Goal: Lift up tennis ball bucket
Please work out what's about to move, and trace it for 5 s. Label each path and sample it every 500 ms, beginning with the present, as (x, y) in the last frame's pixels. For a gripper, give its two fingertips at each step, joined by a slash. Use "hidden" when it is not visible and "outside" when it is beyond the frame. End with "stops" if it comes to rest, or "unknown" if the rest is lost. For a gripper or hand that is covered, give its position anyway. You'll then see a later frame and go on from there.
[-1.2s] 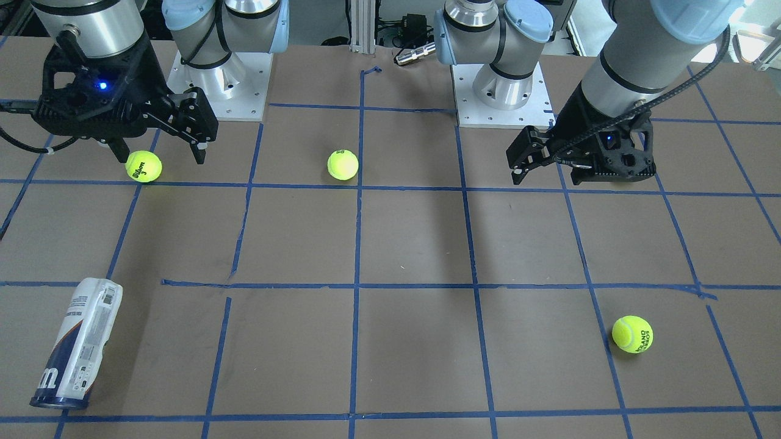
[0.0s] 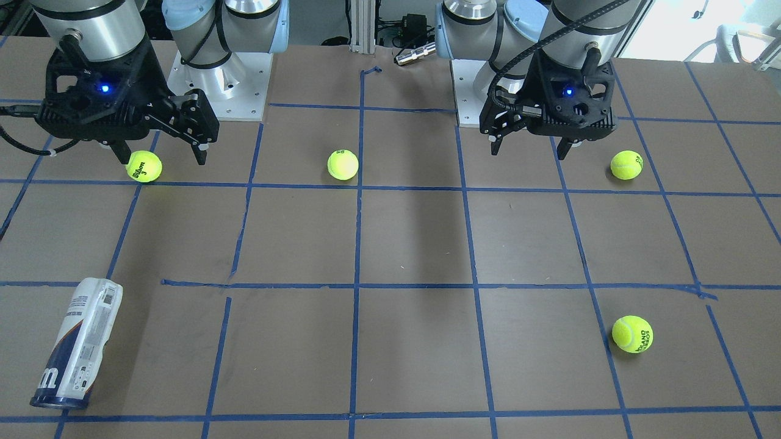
white and blue tennis ball can: (78, 343) (78, 343) (78, 343) (78, 343) (78, 343) (78, 343) (78, 343) (79, 342) (99, 342) (185, 340) (276, 337)
robot's left gripper: (556, 151)/(496, 148) (561, 143)/(501, 140) (568, 143)/(509, 140) (575, 135)/(516, 134) (575, 133)/(516, 131) (578, 130)/(519, 129) (579, 126)/(521, 126) (584, 126)/(526, 126) (585, 126)/(528, 127) stops
robot's right gripper: (202, 160)/(132, 159) (207, 167)/(138, 168) (182, 226)/(117, 226) (100, 299)/(39, 294) (90, 338)/(35, 333) (109, 351)/(59, 348) (118, 350)/(69, 348) (110, 349)/(76, 348) (118, 350)/(87, 350) (195, 347)/(162, 352) (312, 341)/(277, 345)

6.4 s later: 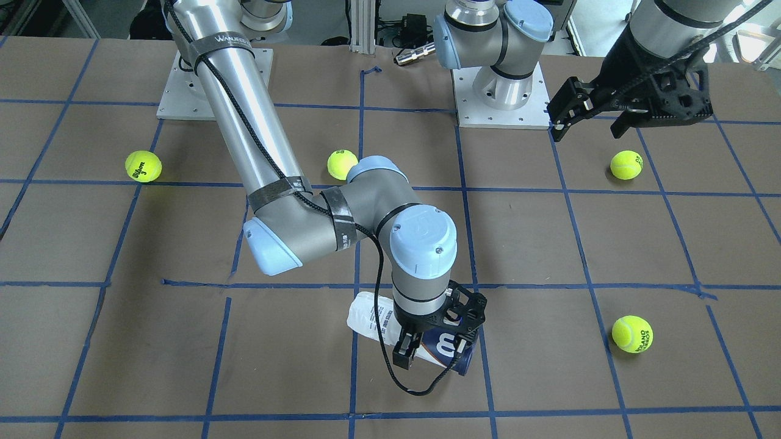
white and blue tennis ball can: (410, 332) (413, 335) (417, 339) (419, 348) (419, 364) (420, 366) (420, 366) (420, 367) (420, 367) (420, 368) (429, 375)
robot's left gripper: (611, 134)/(556, 138) (623, 136)/(569, 139) (625, 139)/(572, 140) (626, 139)/(572, 140) (621, 146)/(568, 146) (590, 216)/(543, 212) (559, 285)/(519, 279) (523, 341)/(491, 334) (493, 363)/(465, 355) (468, 362)/(443, 356) (450, 363)/(440, 362)
robot's right gripper: (422, 323)/(408, 354) (418, 322)/(422, 355) (413, 319)/(419, 358) (414, 315)/(422, 359) (369, 294)/(361, 346) (276, 249)/(219, 292) (247, 205)/(172, 216) (245, 162)/(173, 158) (250, 147)/(183, 143) (226, 147)/(157, 143) (221, 143)/(152, 140)

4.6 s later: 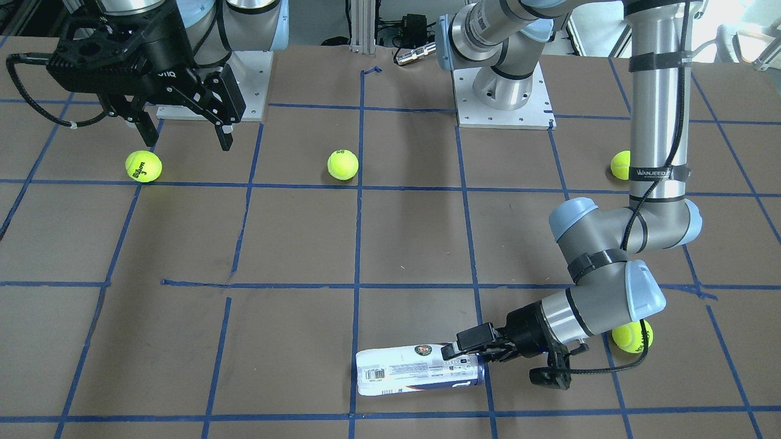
white and blue tennis ball can: (420, 368) (430, 376) (440, 384) (447, 379) (449, 362) (445, 347) (433, 337) (425, 329) stops
robot's left gripper: (466, 362)/(442, 356) (449, 364)/(441, 363) (451, 377)/(451, 377) (451, 372)/(451, 372) (440, 338)/(440, 338) (435, 320)/(435, 320) (423, 316)/(423, 316) (441, 317)/(406, 306) (463, 288)/(405, 270) (529, 216)/(462, 202) (580, 176)/(516, 169)

